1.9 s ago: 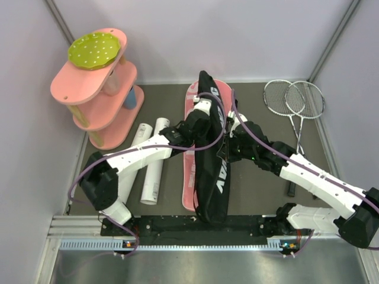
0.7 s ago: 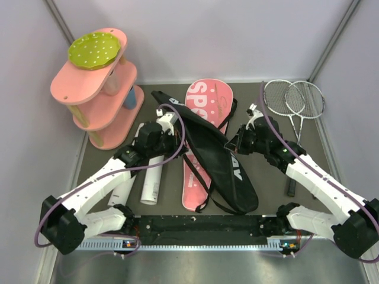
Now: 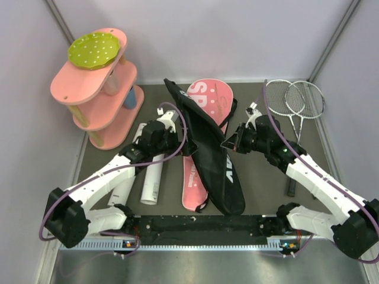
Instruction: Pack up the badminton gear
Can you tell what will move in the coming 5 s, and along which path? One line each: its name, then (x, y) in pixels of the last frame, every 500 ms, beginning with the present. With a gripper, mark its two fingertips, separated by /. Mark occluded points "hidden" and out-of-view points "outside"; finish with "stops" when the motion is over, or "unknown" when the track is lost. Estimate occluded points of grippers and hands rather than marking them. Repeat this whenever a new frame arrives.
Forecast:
black racket bag: (212, 151) (214, 151) (210, 153) (203, 157) (196, 161) (188, 157) (183, 147) (197, 144) (202, 140) (205, 138) (207, 136)
white badminton racket: (301, 127) (301, 127) (301, 127) (301, 127) (301, 127) (300, 127) (296, 121) (281, 118) (249, 136) (236, 149) (235, 157)
robot's left gripper: (182, 146)/(197, 147) (195, 137)/(201, 136) (201, 127)/(201, 127) (194, 131)/(194, 131) (195, 135)/(195, 135) (188, 131)/(188, 131) (183, 128)/(183, 128) (202, 129)/(202, 129) (214, 133)/(214, 133) (215, 128)/(215, 128) (214, 125)/(214, 125)
robot's right gripper: (222, 144)/(222, 144) (223, 144)/(223, 144) (233, 144)/(236, 144) (270, 114)/(282, 121) (296, 133)/(302, 137) (298, 133)/(303, 135) (295, 131)/(295, 131) (274, 109)/(274, 109) (244, 128)/(244, 128) (231, 147)/(231, 147) (231, 160)/(231, 160)

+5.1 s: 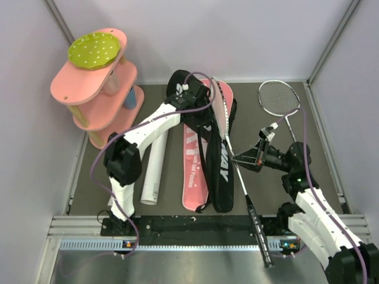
black racket bag: (207, 136) (210, 137) (209, 131) (207, 129) (209, 124) (209, 124) (209, 129) (216, 134) (220, 149) (219, 149) (219, 145)
white badminton racket: (235, 159) (239, 154) (237, 162) (237, 169) (235, 163) (232, 164) (230, 171) (226, 166) (217, 148) (214, 143) (217, 141)
robot's left gripper: (212, 123)/(212, 123) (216, 132)/(216, 132) (219, 120)/(219, 120) (217, 122)/(217, 122) (212, 119)/(212, 119) (209, 127)/(209, 127) (206, 123)/(206, 123) (210, 128)/(210, 128) (211, 133)/(211, 133) (209, 134)/(209, 134) (210, 130)/(210, 130)
robot's right gripper: (231, 158)/(231, 158) (236, 149)/(236, 149) (234, 161)/(234, 161) (233, 169)/(233, 169) (233, 166)/(233, 166) (227, 168)/(227, 168) (228, 176)/(228, 176) (224, 167)/(224, 167) (212, 140)/(212, 140) (210, 130)/(210, 130) (210, 127)/(211, 127)

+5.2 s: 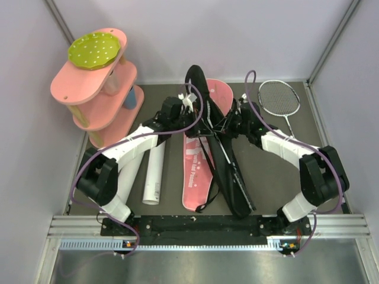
black racket bag: (218, 142) (216, 142) (216, 142) (219, 154) (214, 148) (211, 148) (211, 148) (212, 148) (212, 147) stops
white badminton racket: (219, 141) (219, 148) (219, 148) (215, 148) (209, 148) (207, 148) (207, 148) (207, 147) (207, 146) stops
robot's left gripper: (213, 134)/(213, 134) (213, 137)/(213, 137) (213, 138)/(213, 138) (202, 138)/(202, 138) (200, 139)/(200, 139) (202, 137)/(202, 137) (202, 137)/(202, 137) (203, 138)/(203, 138) (204, 138)/(204, 138) (204, 137)/(204, 137) (203, 135)/(203, 135)
robot's right gripper: (213, 129)/(216, 130) (223, 150)/(230, 150) (226, 160)/(228, 160) (223, 144)/(223, 144) (227, 149)/(228, 149) (223, 160)/(230, 157) (216, 179)/(219, 177) (214, 179)/(217, 177) (214, 170)/(216, 170) (213, 173)/(218, 171) (244, 115)/(256, 116)

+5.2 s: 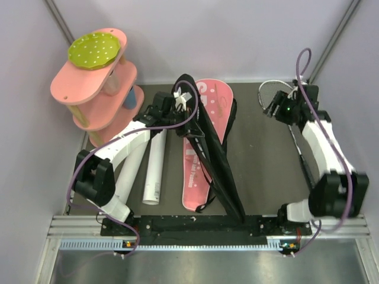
black racket bag: (211, 144) (215, 146) (216, 147) (214, 143) (211, 140) (208, 139) (206, 137) (205, 137) (206, 138) (207, 136) (205, 143)
white badminton racket: (208, 144) (212, 144) (213, 146) (212, 142) (209, 139) (206, 137) (204, 137) (204, 137) (204, 138) (205, 136) (203, 142)
white badminton racket: (289, 126) (289, 126) (288, 126) (274, 125) (236, 136) (228, 166) (225, 175) (217, 176) (217, 176) (221, 178) (218, 181)
robot's left gripper: (204, 135)/(204, 135) (207, 134)/(207, 134) (208, 134)/(208, 134) (208, 131)/(208, 131) (204, 129)/(204, 129) (201, 125)/(201, 125) (199, 128)/(199, 128) (197, 128)/(197, 128) (196, 129)/(196, 129) (200, 126)/(200, 126) (197, 139)/(197, 139)
robot's right gripper: (265, 113)/(276, 117) (290, 121)/(300, 124) (287, 131)/(290, 131) (273, 129)/(273, 129) (235, 135)/(235, 135) (227, 168)/(227, 168) (222, 175)/(222, 175) (213, 172)/(213, 172) (214, 170)/(214, 170) (218, 175)/(218, 175) (215, 178)/(215, 178)

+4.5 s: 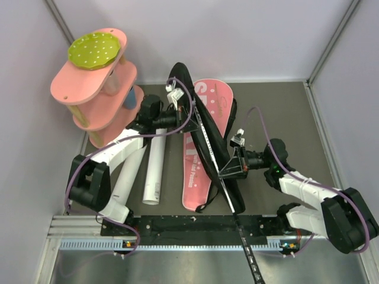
black racket bag: (207, 136) (204, 143) (202, 151) (202, 154) (202, 155) stops
white badminton racket: (205, 136) (203, 143) (200, 150) (199, 153) stops
white badminton racket: (221, 179) (218, 182) (215, 185) (211, 180) (206, 169) (202, 159) (200, 153) (202, 153) (203, 153) stops
robot's left gripper: (200, 127)/(200, 127) (196, 140)/(196, 140) (192, 143)/(192, 143) (189, 145)/(189, 145) (188, 146)/(188, 146) (190, 145)/(190, 145) (193, 146)/(193, 146) (194, 145)/(194, 145) (194, 146)/(194, 146) (198, 148)/(198, 148) (198, 148)/(198, 148)
robot's right gripper: (218, 175)/(218, 175) (214, 179)/(214, 179) (211, 184)/(211, 184) (208, 173)/(208, 173) (214, 178)/(214, 178) (202, 158)/(202, 158) (194, 145)/(195, 145) (205, 168)/(208, 167) (211, 170)/(211, 170) (200, 150)/(200, 150) (211, 170)/(214, 168)

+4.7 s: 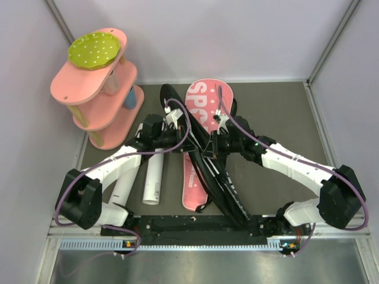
black racket bag: (203, 156) (205, 156) (207, 156) (208, 156) (208, 156) (208, 156) (206, 156) (201, 155) (200, 152) (199, 150) (198, 149)
white badminton racket: (200, 154) (202, 154) (203, 154) (203, 154) (204, 154) (204, 154) (202, 154) (198, 153) (197, 150) (197, 148) (196, 147)
white badminton racket: (205, 153) (206, 153) (207, 152) (208, 152) (209, 151) (209, 151) (206, 152) (200, 153) (199, 151) (198, 149) (197, 148)
robot's left gripper: (198, 148)/(198, 148) (198, 149)/(198, 149) (197, 149)/(197, 149) (197, 149)/(197, 149) (198, 149)/(198, 149) (198, 149)/(198, 149) (198, 150)/(198, 150) (198, 148)/(198, 148) (198, 146)/(198, 146) (198, 155)/(201, 154) (199, 158)/(205, 157)
robot's right gripper: (202, 155)/(203, 154) (212, 172)/(215, 170) (213, 167)/(218, 163) (214, 172)/(217, 170) (217, 171)/(221, 168) (219, 171)/(223, 168) (221, 171)/(221, 171) (209, 174)/(209, 174) (209, 166)/(209, 166) (203, 164)/(203, 164) (203, 161)/(203, 161)

